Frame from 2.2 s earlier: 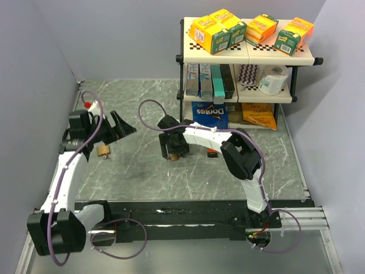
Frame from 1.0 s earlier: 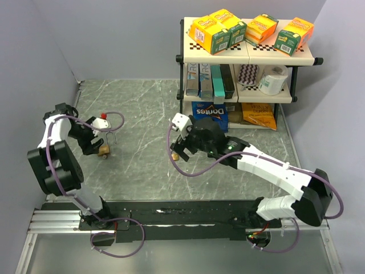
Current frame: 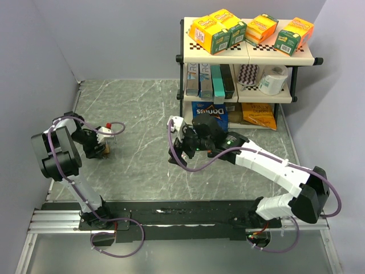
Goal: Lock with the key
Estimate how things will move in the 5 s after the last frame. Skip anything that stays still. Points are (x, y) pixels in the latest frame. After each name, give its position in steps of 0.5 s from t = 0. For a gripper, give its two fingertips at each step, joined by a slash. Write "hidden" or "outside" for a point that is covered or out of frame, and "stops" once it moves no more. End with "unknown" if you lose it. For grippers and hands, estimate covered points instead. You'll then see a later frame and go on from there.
large brass padlock: (107, 146) (111, 146) (114, 138) (125, 137) (133, 138) (135, 136) (134, 136) (149, 145) (165, 156) (165, 161) (166, 164)
silver keys on a ring: (106, 157) (110, 158) (121, 152) (133, 149) (140, 150) (142, 149) (144, 148) (163, 156) (181, 166) (182, 171) (183, 172)
robot's left gripper: (100, 146)/(101, 157) (105, 150)/(107, 157) (111, 143)/(116, 150) (124, 142)/(130, 148) (132, 141)/(138, 148) (133, 140)/(139, 147) (132, 139)/(140, 147) (136, 145)/(143, 161) (137, 142)/(141, 159) (153, 147)/(153, 162) (156, 156)/(156, 163)
robot's right gripper: (169, 160)/(176, 141) (167, 154)/(175, 139) (155, 142)/(166, 133) (138, 143)/(147, 137) (134, 143)/(140, 140) (134, 141)/(137, 140) (136, 141)/(137, 140) (153, 149)/(154, 148) (172, 159)/(172, 157) (172, 165)/(172, 163) (172, 167)/(172, 165)

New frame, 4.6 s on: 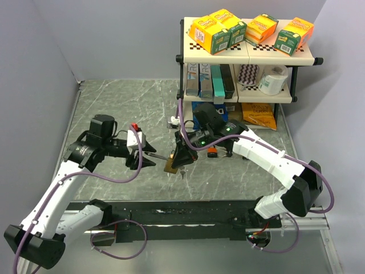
large brass padlock: (165, 163) (166, 164) (168, 160) (172, 154) (174, 151) (175, 151) (175, 152) (177, 154) (178, 156) stops
silver keys on a ring: (182, 172) (184, 172) (185, 167) (188, 155) (191, 152) (193, 151) hidden hidden hidden hidden hidden
robot's left gripper: (156, 151)/(156, 164) (156, 155)/(156, 164) (156, 164)/(155, 164) (159, 158)/(159, 159) (162, 157)/(162, 158) (163, 156)/(163, 157) (164, 158)/(164, 159) (167, 160)/(167, 161) (171, 163)/(171, 164) (175, 164)/(175, 164) (174, 165)/(174, 166)
robot's right gripper: (171, 166)/(171, 164) (172, 167)/(172, 165) (174, 166)/(173, 163) (186, 160)/(186, 140) (188, 166)/(186, 143) (179, 161)/(178, 150) (178, 159)/(177, 155) (178, 163)/(178, 159) (178, 166)/(177, 162) stops

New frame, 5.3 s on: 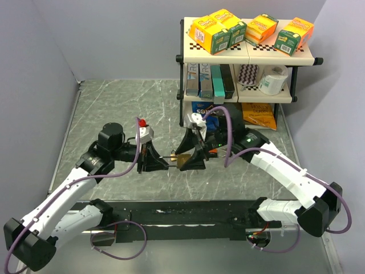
large brass padlock: (177, 161) (170, 162) (169, 162) (168, 161) (161, 158) (137, 137) (128, 131) (127, 131) (127, 133) (132, 143) (141, 154)
silver keys on a ring: hidden (185, 164) (185, 163) (186, 163) (187, 159) (169, 158) (159, 158) (156, 159) stops
robot's left gripper: (168, 166)/(168, 167) (159, 167)/(159, 168) (159, 166)/(159, 167) (159, 167)/(159, 167) (154, 164)/(154, 164) (133, 142)/(134, 142) (124, 139)/(125, 139) (124, 140)/(125, 140) (124, 142)/(125, 142) (124, 150)/(124, 150) (132, 157)/(132, 158)
robot's right gripper: (179, 168)/(175, 153) (190, 164)/(189, 151) (186, 164)/(185, 156) (185, 162)/(185, 162) (197, 157)/(197, 157) (174, 158)/(174, 158) (159, 155)/(159, 155) (157, 157)/(157, 157) (153, 156)/(159, 150) (155, 151)/(155, 134) (153, 159)/(150, 142)

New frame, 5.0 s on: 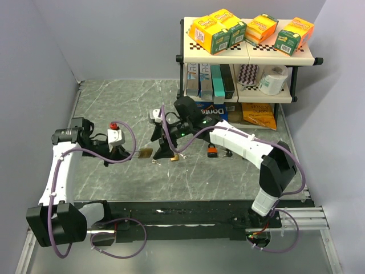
large brass padlock: (141, 154) (142, 154) (142, 151) (144, 131) (131, 129) (127, 128) (126, 129) (124, 136) (129, 149) (138, 157) (141, 156)
robot's left gripper: (131, 157)/(131, 158) (133, 158)/(134, 158) (132, 139)/(136, 155) (119, 128)/(128, 121) (124, 130)/(132, 119) (126, 133)/(133, 123) (128, 134)/(133, 125) (128, 135)/(133, 128) (127, 151)/(137, 146) (135, 159)/(146, 157) (138, 159)/(149, 158)
robot's right gripper: (153, 158)/(151, 141) (148, 159)/(146, 147) (148, 156)/(148, 153) (150, 140)/(152, 137) (136, 134)/(138, 131) (130, 138)/(132, 136) (130, 137)/(132, 135) (127, 141)/(133, 134) (149, 159)/(157, 144) (162, 155)/(171, 141) (164, 152)/(174, 138)

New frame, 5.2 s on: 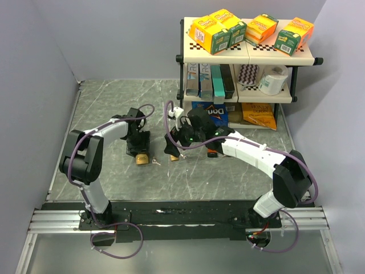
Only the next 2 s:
robot's left gripper: (138, 157)/(149, 156) (135, 156)/(151, 156) (123, 139)/(142, 138) (120, 123)/(140, 126) (134, 127)/(152, 134)
robot's right gripper: (165, 151)/(175, 137) (165, 151)/(176, 138) (172, 146)/(183, 132) (211, 125)/(228, 114) (226, 138)/(244, 132)

